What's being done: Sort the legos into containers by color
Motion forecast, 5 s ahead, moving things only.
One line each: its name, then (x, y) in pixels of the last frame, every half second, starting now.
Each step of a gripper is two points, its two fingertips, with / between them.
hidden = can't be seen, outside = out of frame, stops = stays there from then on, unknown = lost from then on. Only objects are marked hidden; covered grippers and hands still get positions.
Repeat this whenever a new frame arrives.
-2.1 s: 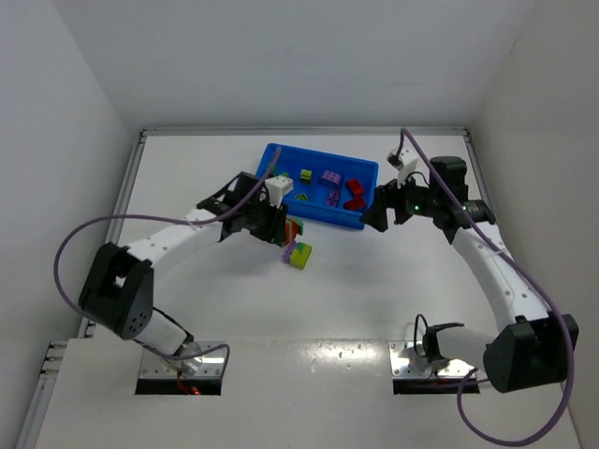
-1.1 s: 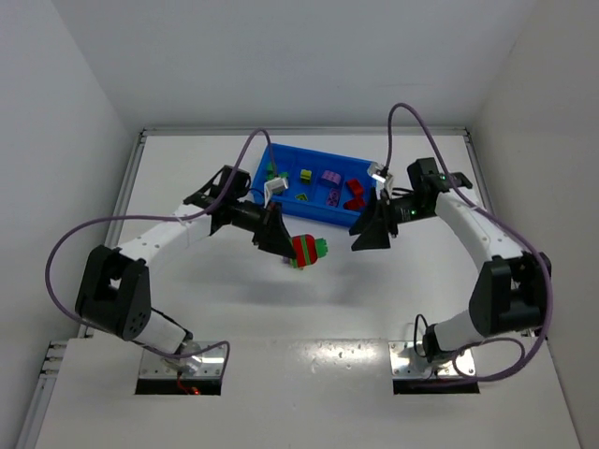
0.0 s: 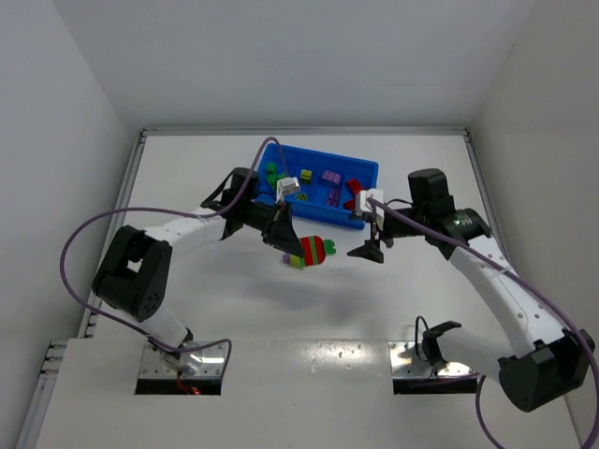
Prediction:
small green lego brick: (328, 247) (331, 247) (332, 248) (331, 246) (311, 200) (291, 157) (270, 180) (269, 188) stops
red rounded lego brick: (319, 249) (322, 249) (323, 250) (321, 248) (287, 227) (252, 205) (239, 201) (242, 205) (256, 214) (278, 223) (286, 227)
long green lego plate: (313, 250) (316, 250) (316, 251) (315, 249) (281, 229) (248, 209) (234, 204) (238, 208) (251, 216) (273, 226) (280, 230)
red rectangular lego brick: (306, 251) (309, 251) (310, 252) (308, 250) (276, 231) (243, 213) (229, 208) (233, 212) (247, 220) (267, 229) (275, 232)
flat green lego plate: (300, 253) (303, 253) (304, 253) (303, 252) (271, 235) (238, 217) (226, 213) (229, 216) (242, 223) (261, 232) (268, 235)
robot's left gripper: (306, 256)/(305, 254) (309, 256)/(308, 254) (309, 257)/(309, 255) (307, 255)/(307, 253) (284, 244)/(284, 244) (239, 215)/(244, 218) (226, 212)/(231, 213) (229, 214)/(234, 215) (242, 222)/(243, 223) (268, 230)/(267, 232) (274, 233)/(274, 236)
robot's right gripper: (347, 252)/(347, 219) (338, 264)/(333, 232) (331, 258)/(327, 237) (329, 254)/(327, 242) (338, 241)/(337, 229) (284, 158)/(289, 151) (262, 173)/(267, 168) (260, 182)/(274, 167) (315, 176)/(319, 157) (302, 221)/(298, 214) (287, 229)/(283, 224)

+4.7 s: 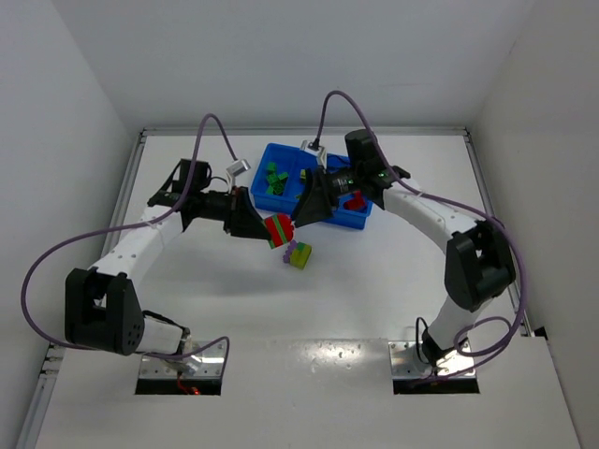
red rounded lego brick: (285, 226) (286, 227) (308, 212) (328, 199) (337, 221) (343, 234) (339, 238) (325, 242) (305, 244) (298, 245) (312, 223)
long green lego plate: (280, 229) (281, 230) (302, 214) (322, 201) (330, 223) (336, 236) (333, 240) (319, 244) (301, 247) (292, 249) (288, 259)
red rectangular lego brick: (274, 232) (275, 232) (273, 233) (271, 235) (248, 241) (233, 245) stops
flat green lego plate: (268, 235) (269, 235) (266, 236) (264, 238) (245, 242) (233, 243) stops
robot's left gripper: (273, 233)/(273, 236) (275, 234)/(274, 236) (270, 234)/(271, 238) (268, 235)/(269, 239) (237, 233)/(246, 237) (228, 243)/(238, 247) (244, 232)/(259, 241) (283, 249)/(284, 258) (293, 243)/(292, 254) (293, 247)/(293, 252) (290, 252)/(291, 258)
robot's right gripper: (294, 224)/(290, 218) (284, 228)/(283, 226) (307, 206)/(305, 204) (324, 198)/(323, 196) (335, 229)/(336, 225) (340, 237)/(341, 232) (338, 236)/(339, 231) (313, 242)/(312, 239) (299, 246)/(297, 243) (293, 247)/(291, 244) (298, 237)/(297, 234)

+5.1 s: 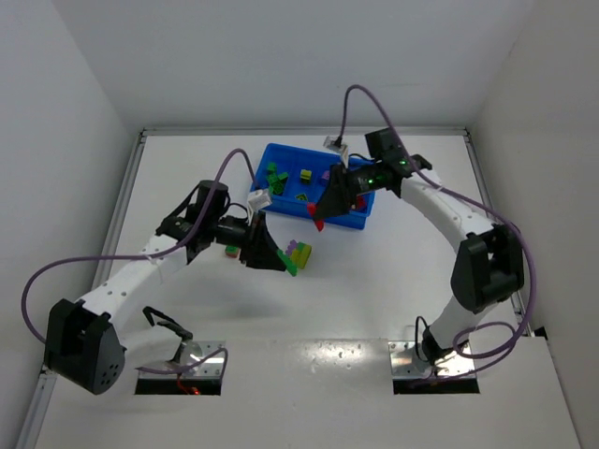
red rounded lego brick: (316, 216) (338, 199) (355, 189) (350, 198) stops
long green lego plate: (286, 263) (282, 238) (277, 206) (282, 181) (278, 174) (275, 175) stops
robot's left gripper: (286, 260)/(287, 267) (275, 226)/(280, 233) (271, 204)/(279, 209) (277, 178)/(286, 182) (272, 168)/(282, 170) (264, 167)/(282, 173) (218, 205)/(234, 213) (222, 238)/(237, 246) (227, 245)/(242, 251) stops
robot's right gripper: (311, 218)/(311, 214) (342, 196)/(348, 193) (351, 194)/(359, 192) (344, 187)/(366, 182) (354, 172)/(379, 162) (355, 187)/(379, 177) (354, 194)/(378, 184) stops

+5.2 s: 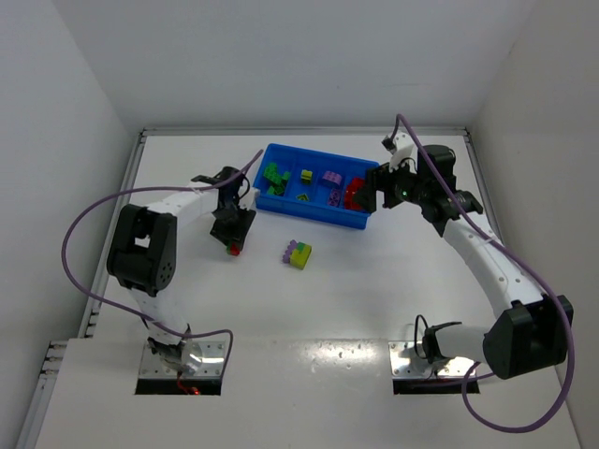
red rectangular lego brick: (237, 245) (238, 244) (258, 247) (276, 249) (278, 254) (284, 261) (289, 268) (290, 268) (290, 268) (293, 270) (304, 257)
robot's left gripper: (228, 244)/(241, 249) (232, 244)/(239, 246) (245, 247)/(252, 251) (270, 250)/(271, 252) (270, 254)/(271, 258) (278, 260)/(280, 263) (284, 266)/(286, 270) (286, 264)/(288, 268) (286, 264)/(288, 268) (285, 262)/(289, 268) (266, 243)/(277, 262)
robot's right gripper: (353, 197)/(376, 186) (349, 201)/(370, 189) (334, 215)/(347, 207) (335, 247)/(343, 219) (351, 251)/(350, 214) (311, 273)/(299, 249) (299, 271)/(288, 254) (298, 270)/(289, 258) (297, 270)/(291, 262) (297, 270)/(291, 262) (310, 267)/(307, 256)

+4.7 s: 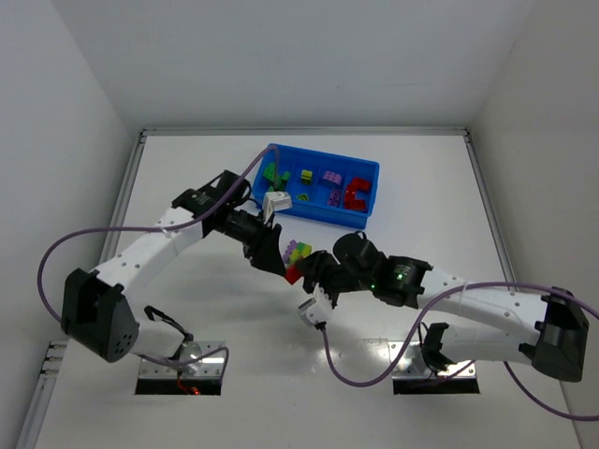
red rectangular lego brick: (295, 271) (312, 245) (302, 219) (293, 210) (291, 208) (291, 208) (316, 200) (350, 189) (366, 185) (361, 189) (360, 193)
flat green lego plate: hidden (313, 252) (298, 226) (289, 216) (287, 214) (286, 214) (282, 205) (276, 194) (271, 183) (273, 172) (276, 163)
robot's left gripper: (282, 261)/(286, 273) (252, 232)/(266, 254) (266, 244)/(269, 262) (277, 217)/(280, 230) (285, 207)/(287, 217) (288, 211)/(289, 215) (286, 226)/(287, 229) (274, 204)/(280, 208) (266, 184)/(274, 187) (270, 171)/(278, 173) (273, 156)/(282, 158)
robot's right gripper: (301, 273)/(295, 265) (318, 250)/(320, 239) (305, 220)/(307, 216) (296, 209)/(296, 209) (293, 209)/(294, 210) (293, 209)/(294, 209) (318, 172)/(319, 172) (357, 162)/(363, 161) (367, 183)/(375, 182) (354, 187)/(376, 182) (361, 173)/(385, 166)

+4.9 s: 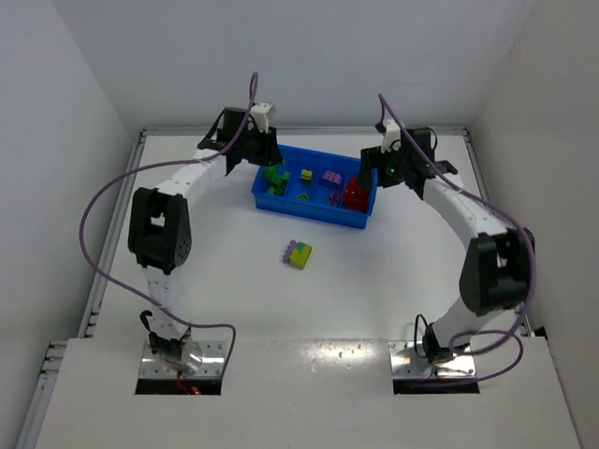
robot's left gripper: (272, 156)/(281, 158) (269, 155)/(288, 160) (270, 206)/(275, 227) (259, 239)/(266, 259) (233, 212)/(250, 227) (232, 214)/(249, 229) (231, 216)/(248, 231) (231, 216)/(248, 231) (231, 216)/(248, 230) (231, 217)/(248, 231) (233, 220)/(248, 234)
robot's right gripper: (357, 181)/(380, 175) (363, 186)/(387, 176) (358, 221)/(376, 204) (334, 250)/(347, 229) (306, 264)/(317, 241) (303, 267)/(311, 237) (299, 264)/(310, 237) (295, 266)/(309, 241) (297, 274)/(310, 248) (298, 270)/(309, 249) (309, 268)/(318, 251)

